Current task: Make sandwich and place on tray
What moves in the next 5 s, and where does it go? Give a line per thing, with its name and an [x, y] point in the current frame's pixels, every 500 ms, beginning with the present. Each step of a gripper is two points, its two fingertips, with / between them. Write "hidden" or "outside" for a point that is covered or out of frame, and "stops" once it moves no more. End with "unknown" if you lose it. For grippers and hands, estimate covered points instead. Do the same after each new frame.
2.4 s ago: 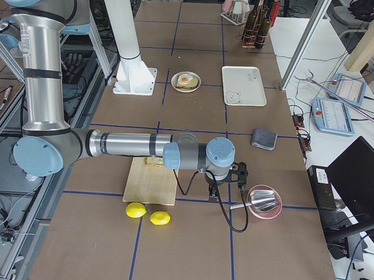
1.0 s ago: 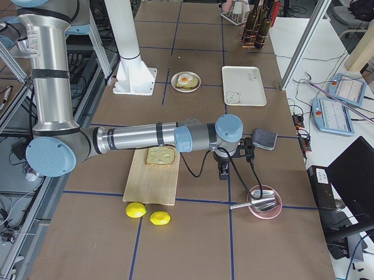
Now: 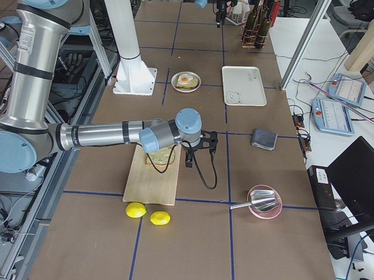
plain bread slice: [161, 156] [161, 156] [161, 156] [161, 156] [161, 156] [161, 156] [161, 156] [160, 156] [160, 156] [172, 135] [183, 114]
robot's left gripper: [221, 26]/[217, 29] [217, 32]/[214, 35] [216, 35]/[214, 39] stops
robot's right gripper: [193, 144]/[190, 163] [174, 149]/[172, 167] [166, 151]/[163, 167] [162, 153]/[159, 168] [159, 157]/[157, 171] [158, 160]/[156, 171] [157, 160]/[155, 171] [157, 162]/[156, 169] [157, 162]/[157, 165] [162, 147]/[162, 149] [177, 121]/[177, 123]

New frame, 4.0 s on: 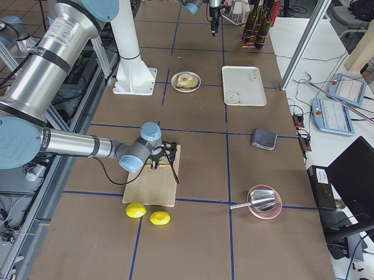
plain bread slice: [160, 156] [172, 135] [183, 114] [191, 92] [194, 76] [192, 77] [189, 79] stops
robot's left gripper: [215, 34]/[213, 37] [215, 34]/[213, 38] [215, 35]/[213, 38] [215, 35]/[213, 39] [215, 36]/[213, 39] [215, 36]/[213, 39] [215, 36]/[213, 40] [211, 42]/[209, 46] [198, 56]/[198, 60] [187, 67]/[187, 70] [183, 72]/[183, 75]
robot's right gripper: [157, 162]/[157, 165] [162, 147]/[162, 149] [177, 121]/[177, 123] [193, 91]/[193, 93] [189, 76]/[189, 77] [185, 77]/[185, 79] [185, 80]/[185, 82] [191, 73]/[189, 84] [201, 76]/[198, 87] [204, 82]/[203, 94] [206, 86]/[205, 98]

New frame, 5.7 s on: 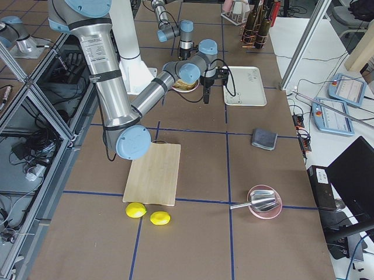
plain bread slice: [188, 79] [189, 74] [203, 69] [223, 70] [239, 73] [243, 76] [248, 79] stops
round white plate: [185, 82] hidden [205, 72] [220, 74] [236, 78] [241, 81] [245, 83] stops
bread slice with fried egg: [185, 83] hidden [205, 72] [220, 75] [237, 78] [241, 82] [245, 85] stops
robot's left gripper: [183, 75]/[183, 75] [184, 73]/[184, 73] [194, 67]/[194, 67] [211, 69]/[212, 69] [226, 74]/[227, 74] [232, 77]/[232, 77] [228, 76]/[232, 76] [221, 65]/[228, 66] [219, 47]/[223, 51] [220, 32]/[221, 37] [223, 14]/[220, 20]
robot's right gripper: [207, 91]/[206, 103] [206, 102]/[207, 115] [203, 121]/[207, 134] [202, 149]/[206, 166] [204, 167]/[208, 185] [205, 168]/[209, 186] [205, 168]/[209, 187] [205, 169]/[209, 187] [205, 172]/[208, 191] [205, 176]/[206, 197] [205, 174]/[206, 195]

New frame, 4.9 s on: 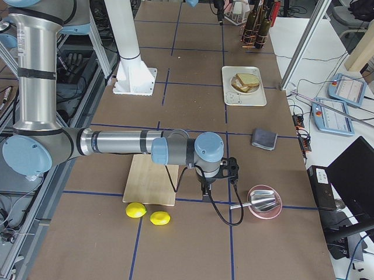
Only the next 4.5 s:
robot's left gripper: [222, 20]/[221, 26] [223, 0]/[219, 7] outside/[218, 4] outside/[216, 1] outside outside/[206, 0] stops

